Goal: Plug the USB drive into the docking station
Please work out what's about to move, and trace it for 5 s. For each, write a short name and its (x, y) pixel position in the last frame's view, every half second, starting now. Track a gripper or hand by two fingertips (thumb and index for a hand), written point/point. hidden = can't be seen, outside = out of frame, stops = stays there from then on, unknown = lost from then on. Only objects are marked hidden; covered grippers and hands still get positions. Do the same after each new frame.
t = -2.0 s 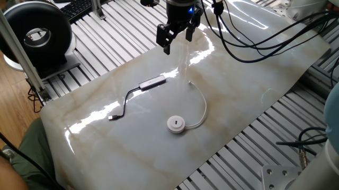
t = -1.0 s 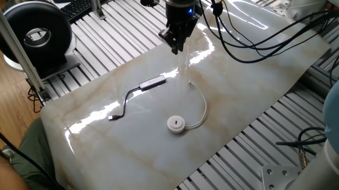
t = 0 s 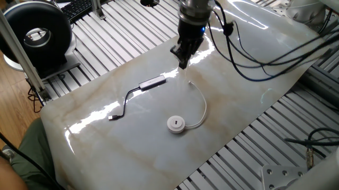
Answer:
white round USB device with cable: (181, 120) (181, 120) (181, 120) (165, 129) (141, 137) (144, 138) (168, 144) (188, 140) (171, 138) (149, 139) (154, 138)
hand on the right: outside outside (106, 123)/(117, 110) (158, 126)/(167, 123) (135, 131)/(147, 129) (138, 131)/(147, 129) (159, 135)/(169, 134) (176, 135)/(188, 136) (159, 131)/(168, 130) (153, 134)/(164, 130) (180, 134)/(187, 133)
gripper: (181, 67)/(181, 67) (183, 72)/(183, 72) (187, 69)/(187, 69) (188, 69)/(188, 69) (193, 72)/(193, 72) (182, 82)/(182, 82) (176, 88)/(176, 88) (172, 97)/(174, 96) (175, 99)/(182, 94) (179, 97)/(188, 89) (176, 98)/(185, 91)

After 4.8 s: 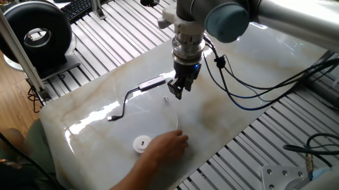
white round USB device with cable: (148, 139) (163, 137) (165, 138) (158, 141) (155, 144) (165, 144) (167, 139) (166, 131) (167, 128) (168, 127) (169, 126)
hand on the left: outside (131, 92)/(128, 87) (130, 92)/(127, 87) (129, 91)/(127, 87) (128, 91)/(127, 88) (127, 87)/(126, 84) (130, 89)/(128, 86) (133, 94)/(132, 91) stops
hand on the right: (174, 134)/(182, 132) (190, 136)/(196, 136) (188, 137)/(194, 136) (175, 137)/(181, 135) (167, 136)/(173, 133) (186, 134)/(190, 135) (191, 127)/(194, 130) (189, 117)/(193, 119) (187, 113)/(191, 115) (185, 112)/(189, 113) (184, 111)/(188, 112)

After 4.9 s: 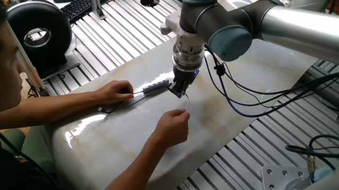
white round USB device with cable: (169, 126) (169, 126) (169, 126) (169, 126) (169, 126) (174, 129) (177, 130) (176, 128) (177, 126) stops
gray USB hub with black cable: (148, 90) (148, 90) (148, 90) (148, 90) (148, 90) (147, 92) (146, 95) (144, 98) (142, 99) (140, 98) (143, 96)
hand on the left: (133, 96)/(132, 92) (133, 96)/(132, 92) (133, 96)/(132, 92) (133, 96)/(132, 92) (133, 95)/(133, 92) (132, 97)/(135, 93) (130, 98)/(135, 95) (128, 96)/(133, 95) (129, 94)/(133, 93) (132, 95)/(137, 91) (137, 92)/(140, 89)
hand on the right: (184, 111)/(188, 112) (184, 111)/(188, 112) (183, 110)/(188, 112) (184, 110)/(188, 112) (183, 109)/(188, 111) (158, 105)/(161, 103) (143, 103)/(146, 99) (150, 105)/(155, 100) (158, 108)/(166, 103) (156, 108)/(162, 103) (157, 107)/(163, 102)
gripper: (177, 97)/(182, 93) (177, 97)/(183, 92) (177, 97)/(183, 92) (178, 96)/(183, 92) (182, 93)/(182, 93) (184, 92)/(184, 91) (181, 86)/(181, 86) (174, 82)/(174, 81) (173, 81)/(173, 81) (163, 84)/(163, 83) (161, 86)/(161, 85)

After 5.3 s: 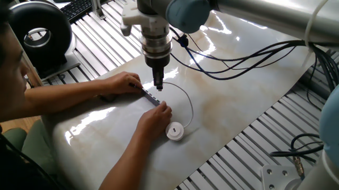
gripper: (160, 87)/(160, 87) (158, 88)/(158, 88) (156, 88)/(156, 87) (155, 88)/(155, 88) stops

